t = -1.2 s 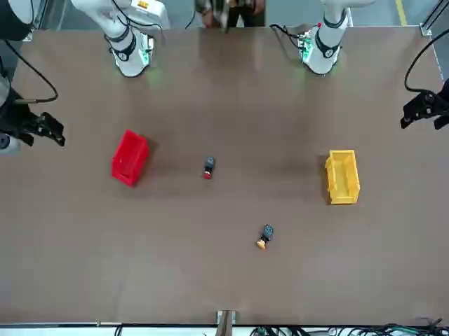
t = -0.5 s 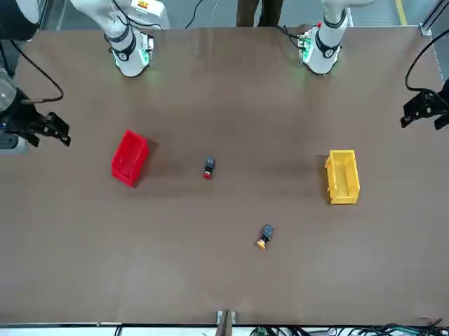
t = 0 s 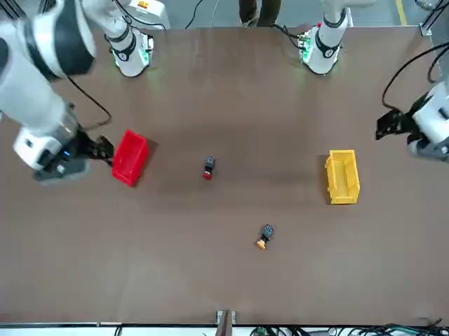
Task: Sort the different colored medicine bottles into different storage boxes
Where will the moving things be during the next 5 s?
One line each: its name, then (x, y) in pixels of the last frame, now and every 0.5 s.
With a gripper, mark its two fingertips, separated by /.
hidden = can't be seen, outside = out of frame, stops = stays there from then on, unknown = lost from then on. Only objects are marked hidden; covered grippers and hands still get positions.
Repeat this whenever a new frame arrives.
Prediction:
small bottle with red cap: (209, 168) hidden hidden hidden (209, 168) (208, 170) (200, 178) (181, 177) (143, 163) (122, 155) (126, 157)
small bottle with yellow cap: (265, 237) (265, 237) (265, 237) (265, 237) (265, 237) (265, 237) (265, 237) (265, 237) (266, 238) (277, 231) (304, 212)
left gripper: (114, 165)/(114, 155) (152, 167)/(156, 160) (190, 168)/(198, 165) (205, 168)/(216, 167) (205, 167)/(217, 167) (204, 168)/(213, 169) (197, 175)/(205, 177) (177, 174)/(186, 176) (140, 161)/(149, 162) (117, 154)/(125, 154) (116, 158)/(121, 155)
right gripper: (377, 139)/(376, 132) (339, 168)/(338, 161) (301, 196)/(299, 189) (279, 215)/(276, 208) (270, 227)/(264, 220) (269, 234)/(260, 229) (270, 235)/(261, 231) (270, 236)/(262, 232) (271, 236)/(262, 233) (281, 229)/(273, 226) (307, 211)/(300, 208)

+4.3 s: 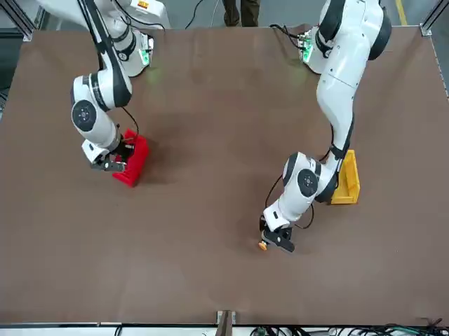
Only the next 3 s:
small bottle with red cap: (121, 154) (124, 156) (128, 159) (132, 161) stops
small bottle with yellow cap: (267, 238) (293, 219) (319, 201) (346, 182) (352, 164) (340, 171) (338, 169)
left gripper: (118, 153)/(126, 154) (116, 156)/(123, 154) (115, 160)/(119, 155) (113, 163)/(115, 155) (81, 171)/(82, 163) (52, 154)/(54, 147) (51, 148)/(53, 140)
right gripper: (271, 237)/(262, 233) (297, 218)/(289, 215) (323, 200)/(316, 198) (349, 182)/(342, 180) (356, 164)/(349, 162) (344, 171)/(337, 169) (361, 168)/(360, 162)

